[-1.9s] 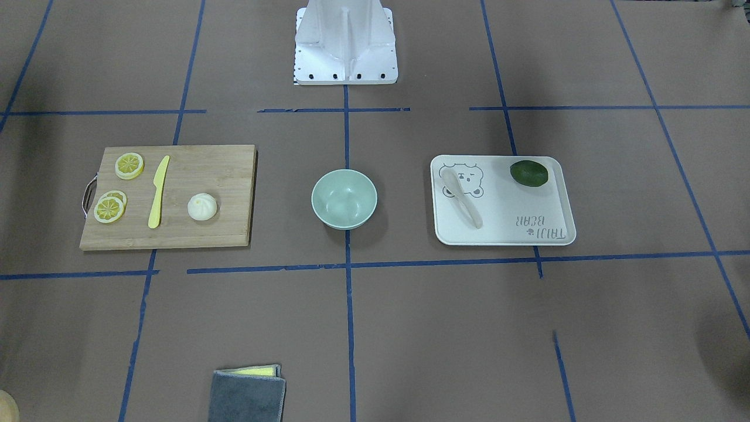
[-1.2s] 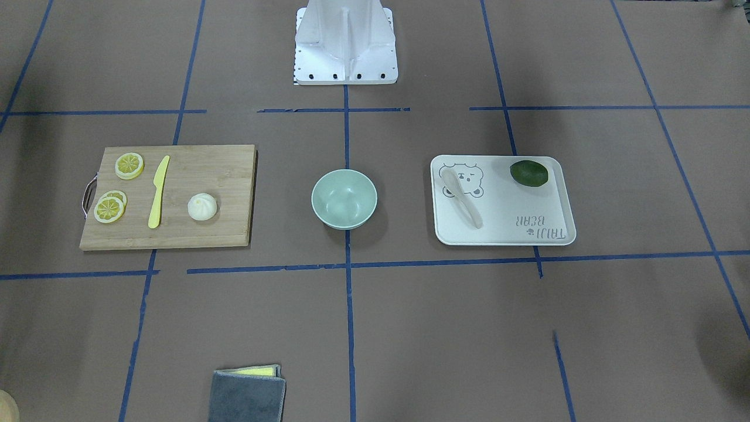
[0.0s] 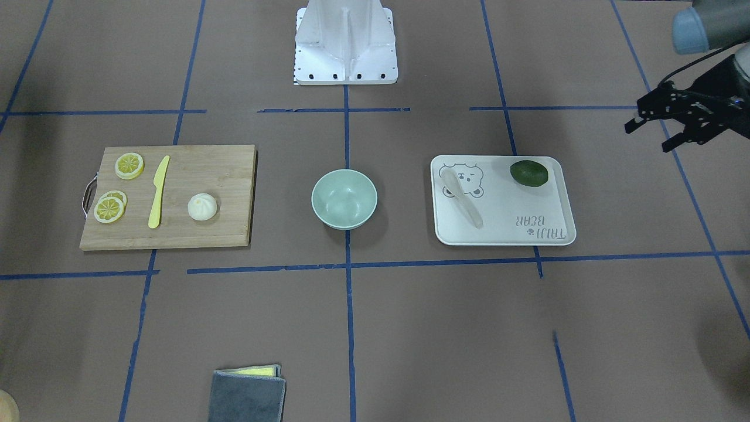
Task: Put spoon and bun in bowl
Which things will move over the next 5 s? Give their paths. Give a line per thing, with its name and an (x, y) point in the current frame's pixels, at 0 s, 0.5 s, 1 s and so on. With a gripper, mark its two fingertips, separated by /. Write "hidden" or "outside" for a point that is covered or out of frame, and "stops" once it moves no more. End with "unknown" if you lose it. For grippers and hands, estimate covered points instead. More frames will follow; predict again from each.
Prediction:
white spoon: (461, 196) (461, 196) (461, 196) (461, 196) (461, 196) (461, 196) (453, 199) (432, 202) (384, 205) (337, 207) (342, 211)
robot's left gripper: (664, 149)/(629, 132) (529, 155)/(496, 151) (476, 175)/(443, 184) (487, 194)/(455, 204) (489, 201)/(459, 210) (480, 200)/(453, 208) (461, 203)/(454, 205) (429, 201)/(422, 201) (363, 200)/(354, 198) (339, 209)/(330, 207) (359, 210)/(342, 207)

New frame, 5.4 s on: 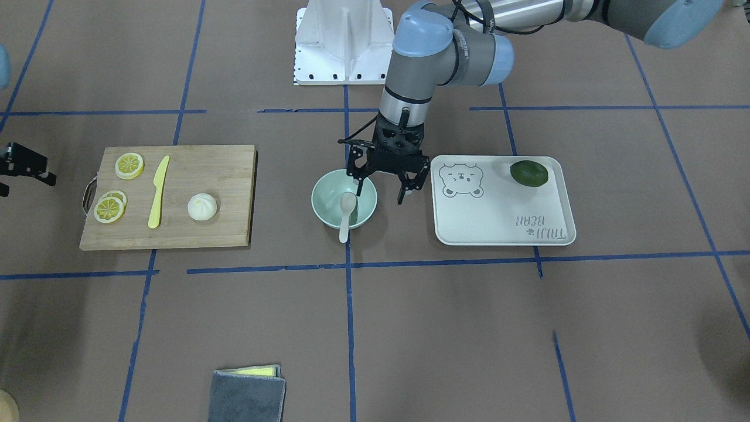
white round bun: (202, 206) (202, 206) (202, 206) (202, 206) (213, 205) (266, 195) (303, 191) (322, 194) (339, 197) stops
robot's left gripper: (398, 202)/(361, 194) (456, 189)/(417, 180) (471, 185)/(431, 177) (475, 185)/(434, 177) (477, 186)/(436, 178) (485, 185)/(444, 177) (492, 184)/(451, 176) (493, 185)/(452, 178) (508, 188)/(465, 180) (584, 200)/(535, 189) (719, 198)/(659, 182)
robot's right gripper: (54, 184)/(10, 194) (171, 200)/(130, 204) (213, 202)/(174, 203) (215, 201)/(182, 202) (209, 202)/(201, 202) (253, 194)/(247, 195) (322, 181)/(318, 181) (347, 185)/(340, 185) (340, 191)/(304, 191) (220, 194)/(175, 198) (50, 193)/outside

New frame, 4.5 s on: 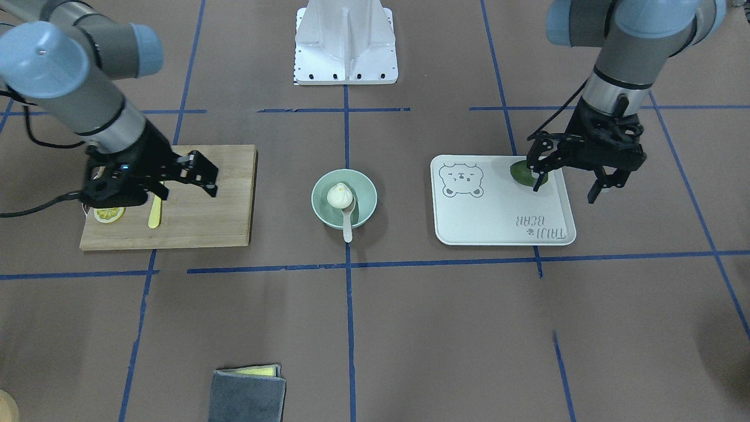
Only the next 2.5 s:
robot's left gripper: (589, 201)/(539, 189) (725, 198)/(664, 181) outside outside outside/(749, 118) outside
robot's right gripper: (213, 195)/(168, 198) (43, 192)/outside outside outside outside outside

